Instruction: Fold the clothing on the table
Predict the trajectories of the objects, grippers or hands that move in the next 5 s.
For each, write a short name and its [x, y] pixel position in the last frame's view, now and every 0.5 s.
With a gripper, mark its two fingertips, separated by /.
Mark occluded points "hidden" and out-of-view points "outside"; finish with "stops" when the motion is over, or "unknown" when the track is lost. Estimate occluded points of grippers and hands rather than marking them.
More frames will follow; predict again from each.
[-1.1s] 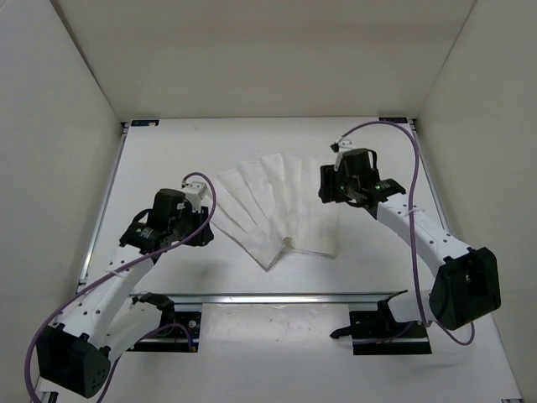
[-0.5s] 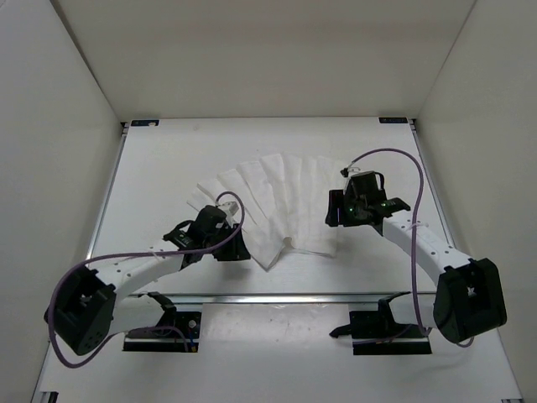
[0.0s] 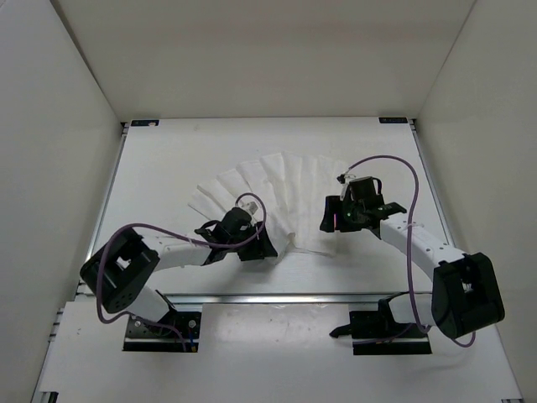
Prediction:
white pleated skirt: [274, 206] [272, 202] [268, 204] [268, 204] [271, 199] [273, 220] [258, 124] [268, 191] [272, 220] [278, 237] [275, 228]
left gripper: [277, 255]/[266, 259] [244, 249]/[241, 251] [233, 250]/[224, 254] [236, 255]/[232, 257] [229, 225]/[226, 228] [214, 181]/[212, 184] [212, 107]/[210, 110] [227, 231]/[224, 234] [227, 259]/[225, 262] [224, 253]/[222, 256] [224, 221]/[221, 225]
right gripper: [320, 228]/[328, 233] [319, 232]/[327, 237] [314, 249]/[323, 251] [309, 254]/[314, 256] [317, 228]/[319, 231] [332, 189]/[333, 192] [318, 113]/[319, 117] [320, 217]/[322, 219] [327, 254]/[329, 257] [336, 260]/[337, 263] [327, 221]/[329, 225]

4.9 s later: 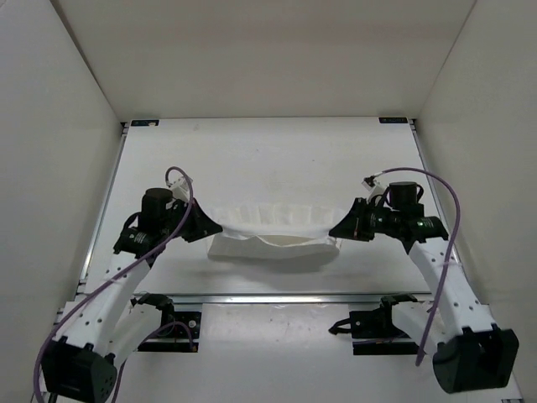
white pleated skirt: [275, 230] [274, 223] [275, 223] [275, 222] [276, 219] [278, 207] [276, 201] [273, 201] [271, 201] [267, 199] [261, 198]
left gripper: [223, 228]/[222, 231] [226, 203]/[218, 209] [223, 218]/[212, 224] [221, 237]/[214, 241] [226, 245]/[222, 249] [243, 232]/[241, 236] [253, 225]/[250, 228] [251, 225]/[248, 229] [243, 225]/[236, 230] [234, 225]/[219, 219] [228, 227]/[206, 201]
right gripper: [329, 232]/[330, 235] [321, 191]/[328, 197] [330, 220]/[343, 228] [329, 229]/[340, 236] [323, 224]/[331, 229] [310, 193]/[314, 197] [276, 193]/[279, 196] [247, 212]/[254, 213] [267, 197]/[272, 198] [279, 183]/[281, 185] [272, 180]/[274, 182]

